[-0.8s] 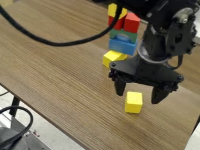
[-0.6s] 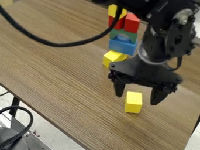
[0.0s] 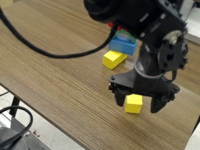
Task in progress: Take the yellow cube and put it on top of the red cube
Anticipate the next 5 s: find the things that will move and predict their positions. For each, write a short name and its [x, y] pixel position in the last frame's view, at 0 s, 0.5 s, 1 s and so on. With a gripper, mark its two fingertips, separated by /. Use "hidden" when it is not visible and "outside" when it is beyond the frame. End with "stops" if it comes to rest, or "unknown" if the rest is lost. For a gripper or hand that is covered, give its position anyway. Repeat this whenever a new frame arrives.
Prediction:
yellow cube: [134, 102] [134, 102] [134, 102] [136, 99] [169, 69] [181, 34] [167, 22] [160, 9] [154, 4] [149, 1] [144, 1]
black robot gripper: [120, 106]/[153, 112] [122, 106]/[151, 110] [125, 104]/[146, 107] [129, 101]/[147, 103] [165, 71]/[183, 70] [182, 37]/[192, 30] [171, 24]/[178, 16] [164, 9]/[167, 3] [158, 3]/[160, 1] [152, 1]/[155, 0] [147, 0]/[150, 0]

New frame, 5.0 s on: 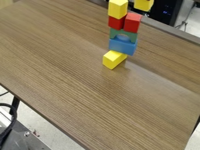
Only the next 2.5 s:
yellow cube: [144, 1] [140, 3] [136, 5] [134, 7] [135, 10] [135, 12]
black robot gripper: [147, 0]/[150, 0] [143, 3]/[146, 0] [139, 6]/[142, 0] [136, 8]/[142, 0] [134, 10]/[144, 0] [132, 12]/[146, 0]

